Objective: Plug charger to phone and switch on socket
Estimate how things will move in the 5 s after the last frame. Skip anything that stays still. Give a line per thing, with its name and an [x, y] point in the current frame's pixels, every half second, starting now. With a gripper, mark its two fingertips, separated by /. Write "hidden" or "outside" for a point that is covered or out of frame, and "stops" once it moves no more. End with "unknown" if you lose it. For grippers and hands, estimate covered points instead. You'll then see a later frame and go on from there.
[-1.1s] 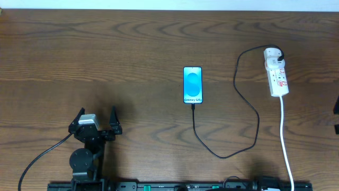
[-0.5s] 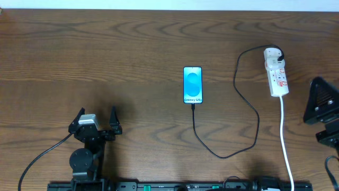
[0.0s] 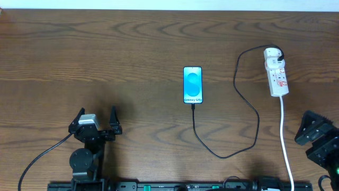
robot's right gripper: [307, 116]/outside [293, 114]/[328, 129] [272, 101]/[302, 108] [263, 102]/[291, 107] [259, 105]/[287, 110] stops

